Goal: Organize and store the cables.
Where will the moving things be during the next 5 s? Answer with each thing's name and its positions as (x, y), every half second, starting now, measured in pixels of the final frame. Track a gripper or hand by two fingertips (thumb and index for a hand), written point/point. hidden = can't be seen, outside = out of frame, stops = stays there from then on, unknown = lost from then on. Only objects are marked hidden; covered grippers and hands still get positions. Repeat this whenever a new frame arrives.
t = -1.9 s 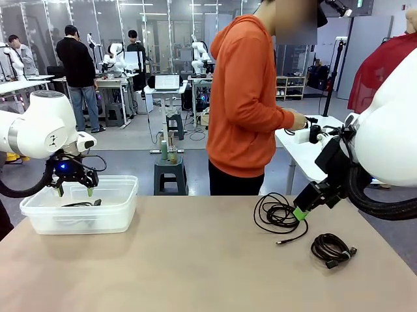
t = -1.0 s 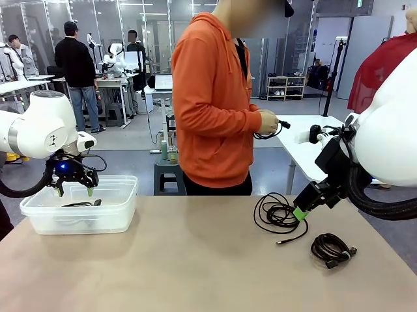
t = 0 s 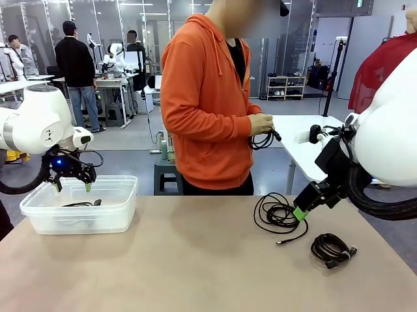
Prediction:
coiled black power cord: (263, 136) (266, 134) (268, 132) (269, 132) (269, 132) stops
hand on the left: (270, 118)/(273, 125) (278, 118)/(280, 126) (283, 119)/(285, 126) (284, 118)/(286, 125) (286, 117)/(288, 124) (289, 115)/(291, 121) (290, 115)/(293, 120) stops
hand on the right: (264, 116)/(270, 122) (275, 116)/(280, 122) (282, 115)/(287, 121) (283, 115)/(288, 120) (284, 113)/(290, 121) stops
robot's left gripper: (86, 189)/(59, 189) (79, 158)/(56, 156) (66, 149)/(40, 147) (56, 164)/(32, 157) (54, 171)/(31, 161) stops

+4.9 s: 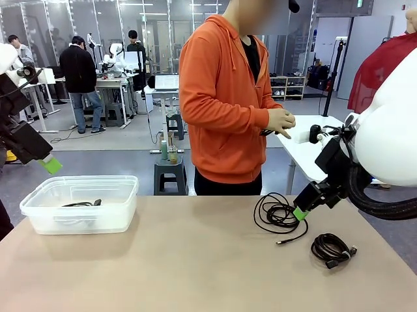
coiled black power cord: (270, 129) (270, 129) (271, 126) (269, 129) (258, 138) (237, 159) (190, 220) (177, 247) (175, 254) stops
hand on the left: (291, 116)/(295, 122) (290, 116)/(294, 121) (293, 114)/(299, 119) (282, 124)/(284, 130) (263, 139)/(262, 146) (238, 161)/(234, 168) (178, 216)/(168, 225) (187, 218)/(179, 225) (222, 184)/(218, 191) (239, 172)/(237, 179) (255, 173)/(251, 179)
hand on the right: (286, 112)/(292, 119) (286, 112)/(293, 118) (289, 111)/(296, 117) (281, 122)/(285, 130) (264, 137)/(266, 147) (253, 151)/(256, 159) (272, 169)/(274, 174) (263, 171)/(265, 176) (259, 169)/(261, 174) (261, 170)/(263, 175) (277, 178)/(279, 183)

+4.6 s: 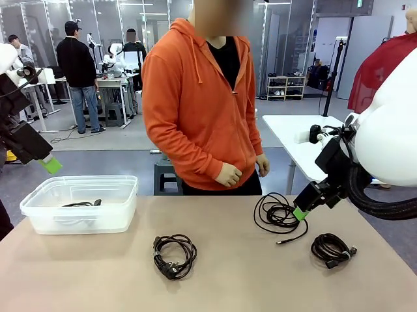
thin black USB cable: (280, 216) (280, 216) (280, 216) (286, 216) (292, 216) (287, 188) (282, 161) (271, 147) (251, 138) (262, 131) (260, 124)
hand on the left: (240, 173)/(238, 179) (259, 173)/(255, 179) (274, 179)/(268, 192) (286, 193)/(280, 202) (298, 207)/(291, 211) (291, 176)/(288, 183) (283, 148)/(282, 157) (269, 136)/(266, 143) (249, 131)/(246, 138) (241, 128)/(236, 142) (248, 119)/(247, 132)
hand on the right: (262, 171)/(265, 175) (281, 180)/(282, 185) (291, 159)/(289, 166) (293, 156)/(292, 163) (295, 153)/(295, 161) (292, 155)/(295, 162) (287, 153)/(293, 160) (278, 138)/(283, 147) (265, 127)/(265, 138) (253, 122)/(264, 129) (253, 118)/(261, 128)
robot's left gripper: (54, 169)/(31, 160) (54, 169)/(31, 160) (54, 170)/(31, 160) (79, 190)/(57, 179) (134, 203)/(105, 193) (162, 211)/(135, 200) (167, 217)/(139, 207) (167, 217)/(139, 207) (167, 217)/(139, 207) (167, 217)/(139, 207) (170, 213)/(134, 217)

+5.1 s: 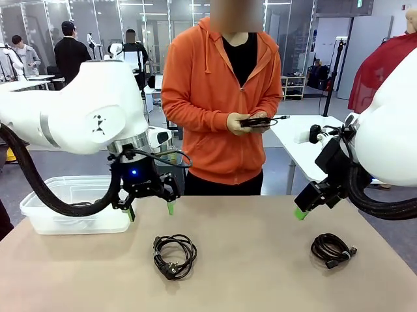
coiled black power cord: (175, 257) (175, 257) (175, 257) (175, 257) (175, 257) (175, 257) (175, 257) (175, 255) (176, 219) (165, 208) (164, 208)
thin black USB cable: (259, 122) (262, 123) (264, 124) (262, 118) (260, 113) (259, 115) (258, 117) (258, 112) (260, 119) (263, 124) (264, 127)
hand on the left: (250, 117)/(250, 129) (257, 119)/(261, 130) (258, 120)/(265, 132) (255, 114)/(259, 125) (254, 111)/(256, 119) (257, 112)/(256, 120) (263, 113)/(257, 122) (260, 112)/(255, 118) (259, 119)/(255, 126) (261, 124)/(259, 131) (259, 127)/(258, 136)
hand on the right: (253, 117)/(260, 128) (259, 119)/(266, 130) (262, 120)/(268, 131) (267, 112)/(265, 124) (271, 110)/(262, 119) (268, 114)/(262, 121) (266, 118)/(261, 124) (261, 112)/(262, 118) (266, 116)/(263, 125) (271, 120)/(266, 132) (287, 123)/(274, 135)
robot's left gripper: (172, 211)/(136, 218) (171, 217)/(137, 226) (169, 227)/(135, 233) (171, 241)/(139, 247) (171, 248)/(140, 254) (173, 259)/(147, 264) (166, 259)/(150, 262) (161, 259)/(155, 261) (165, 221)/(159, 221) (154, 209)/(148, 209) (153, 207)/(147, 207)

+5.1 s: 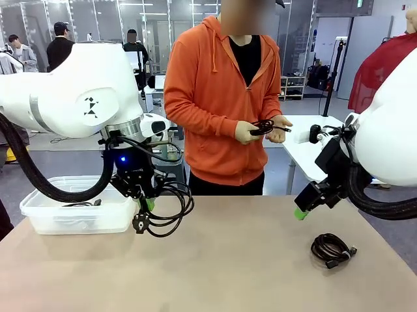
coiled black power cord: (164, 209) (103, 186) (86, 185) (90, 185) (95, 189) (97, 196) (99, 204) stops
thin black USB cable: (265, 127) (266, 132) (263, 130) (261, 127) (258, 128) (255, 132) (254, 138) (255, 136) (259, 128) (261, 124) (259, 128)
hand on the left: (258, 128)/(258, 137) (258, 130)/(259, 139) (256, 127)/(259, 139) (256, 124)/(261, 136) (256, 125)/(258, 136) (255, 131)/(253, 139) (256, 141)/(252, 148) (258, 139)/(255, 146) (265, 124)/(263, 132) (270, 119)/(265, 126) (268, 128)/(262, 135)
hand on the right: (290, 124)/(276, 135) (280, 127)/(276, 136) (278, 125)/(275, 134) (273, 123)/(270, 132) (268, 127)/(266, 134) (262, 135)/(264, 139) (260, 145)/(264, 143) (258, 138)/(263, 141) (265, 123)/(266, 130) (269, 117)/(268, 125) (262, 122)/(265, 132)
robot's left gripper: (152, 207)/(146, 207) (97, 184)/(92, 184) (73, 183)/(68, 183) (81, 183)/(76, 183) (87, 188)/(82, 188) (90, 196)/(84, 197) (94, 197)/(80, 198) (98, 192)/(73, 194) stops

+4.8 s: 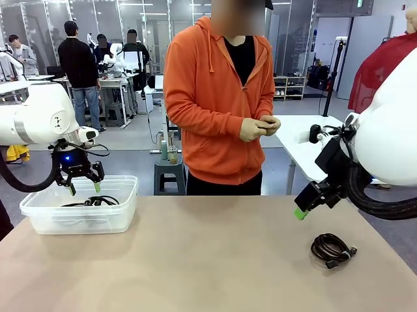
thin black USB cable: (260, 125) (258, 132) (264, 130) (271, 129) (276, 132) (279, 131) (284, 123) (291, 122) (299, 124) (304, 124) (294, 128)
hand on the left: (271, 125)/(266, 132) (263, 131)/(257, 139) (267, 128)/(263, 136) (273, 126)/(271, 135) (280, 129)/(278, 138) (289, 127)/(288, 134) (301, 117)/(301, 122) (315, 125)/(317, 132) (329, 150)/(334, 156) (321, 134)/(322, 140) (301, 122)/(298, 127)
hand on the right: (262, 118)/(267, 129) (263, 127)/(261, 137) (263, 124)/(268, 134) (268, 121)/(279, 131) (276, 124)/(284, 134) (283, 123)/(289, 131) (295, 114)/(299, 120) (301, 111)/(305, 117) outside outside (299, 117)/(305, 124)
robot's left gripper: (96, 190)/(73, 193) (96, 190)/(73, 193) (96, 190)/(73, 193) (99, 180)/(73, 182) (88, 177)/(67, 174) (74, 182)/(58, 171) (49, 194)/(28, 179) (42, 198)/(23, 184) stops

